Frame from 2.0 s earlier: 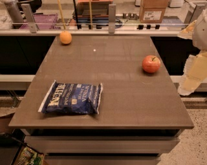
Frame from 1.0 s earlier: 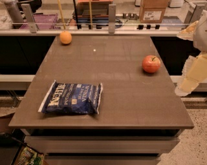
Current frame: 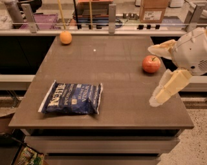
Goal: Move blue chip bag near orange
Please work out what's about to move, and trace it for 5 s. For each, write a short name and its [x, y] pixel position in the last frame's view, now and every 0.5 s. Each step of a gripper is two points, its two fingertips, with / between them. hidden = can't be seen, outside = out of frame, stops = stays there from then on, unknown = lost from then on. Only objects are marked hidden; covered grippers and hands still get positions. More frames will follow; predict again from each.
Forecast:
blue chip bag: [72, 98] [72, 98] [72, 98] [72, 98] [72, 98] [72, 98] [72, 98] [72, 98] [70, 98] [67, 99] [65, 100]
robot gripper: [153, 103]/[149, 49] [136, 109]/[137, 56] [121, 112]/[128, 61] [109, 110]/[123, 63] [105, 109]/[121, 64] [100, 112]/[114, 69] [92, 117]/[106, 74] [80, 120]/[96, 77] [74, 120]/[89, 81] [72, 116]/[84, 86] [72, 111]/[81, 89]

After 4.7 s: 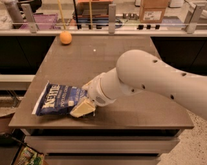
blue chip bag: [66, 100] [65, 100] [65, 100] [65, 100] [65, 100] [73, 86] [83, 68] [89, 56] [91, 48] [92, 43] [92, 41]
robot gripper: [72, 113]/[82, 88] [72, 109]/[80, 90] [72, 108]/[80, 91] [72, 108]/[80, 91] [72, 108]/[80, 91] [79, 94]/[86, 80] [88, 74]/[94, 63] [93, 62]/[98, 52] [96, 54]/[100, 44] [96, 48]/[100, 39] [96, 46]/[100, 37]

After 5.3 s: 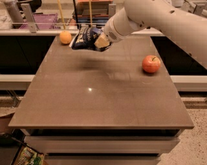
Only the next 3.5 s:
blue chip bag: [91, 39] [90, 37] [88, 34] [87, 35] [87, 39] [86, 39] stops
robot gripper: [95, 44]/[99, 35] [94, 41]/[97, 33] [92, 38]/[95, 30] [90, 39]/[94, 31] [90, 43]/[93, 35] [90, 43]/[93, 35] [90, 44]/[93, 35] [88, 46]/[93, 34]

